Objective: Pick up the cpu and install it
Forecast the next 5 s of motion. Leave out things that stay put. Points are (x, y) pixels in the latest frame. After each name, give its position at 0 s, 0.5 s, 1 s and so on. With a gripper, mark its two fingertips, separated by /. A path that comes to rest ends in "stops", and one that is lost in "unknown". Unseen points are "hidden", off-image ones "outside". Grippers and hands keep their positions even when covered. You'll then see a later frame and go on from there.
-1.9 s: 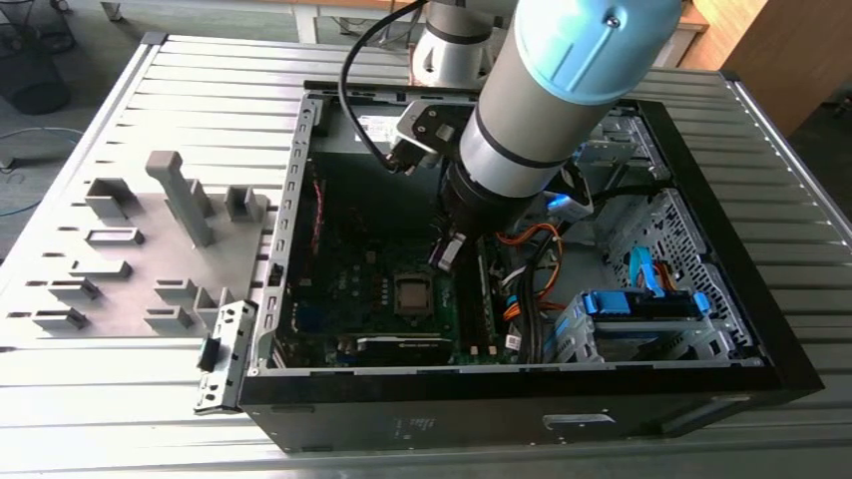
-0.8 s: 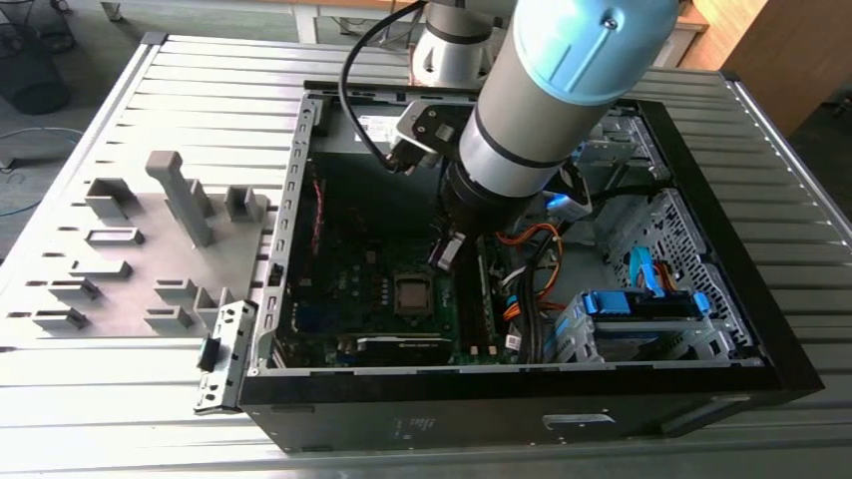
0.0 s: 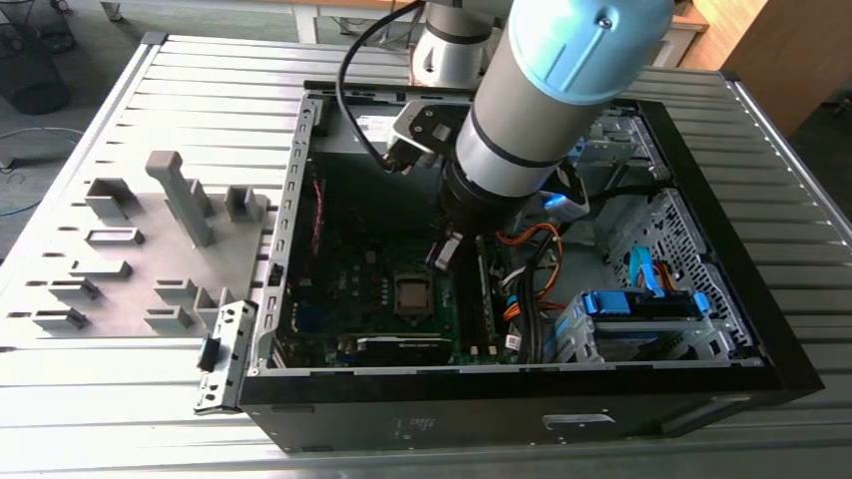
gripper: (449, 256)/(449, 256) (446, 257)/(445, 257) (442, 261)/(442, 261) (438, 266)/(438, 266) (435, 271)/(434, 271) (433, 276)/(433, 276) (432, 276)/(432, 277) (432, 276)/(432, 277) (432, 276)/(432, 276) (432, 273)/(432, 273) (433, 269)/(432, 269)

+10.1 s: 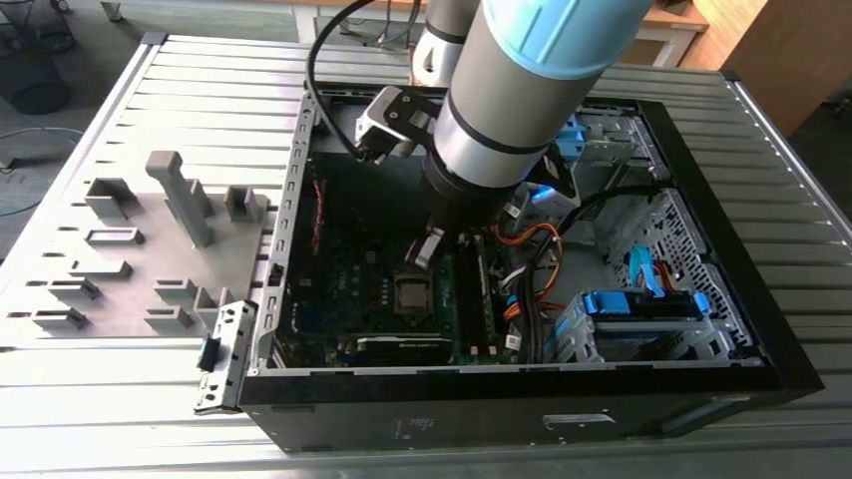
gripper: (434, 255)/(433, 255) (434, 253)/(433, 253) (435, 251)/(435, 252) (439, 249)/(438, 250) (443, 247)/(442, 247) (447, 244)/(447, 244) (451, 241)/(451, 242) (455, 238)/(454, 239) (457, 234)/(457, 235) (458, 230)/(458, 231) (458, 226)/(458, 227)

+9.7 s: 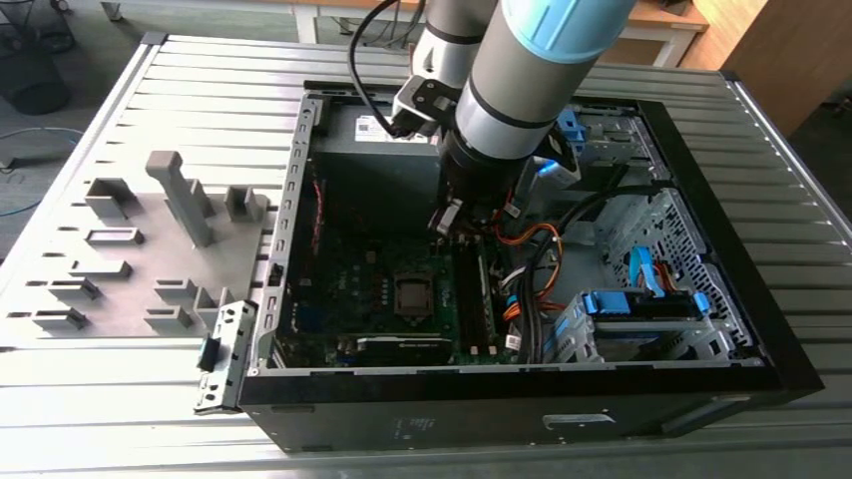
gripper: (449, 229)/(449, 229) (449, 229)/(449, 229) (449, 229)/(449, 229) (449, 231)/(449, 232) (449, 234)/(448, 234) (448, 236)/(448, 236) (447, 239)/(447, 239) (446, 243)/(446, 244) (445, 250)/(445, 250) (446, 259)/(446, 260) (447, 269)/(447, 269)

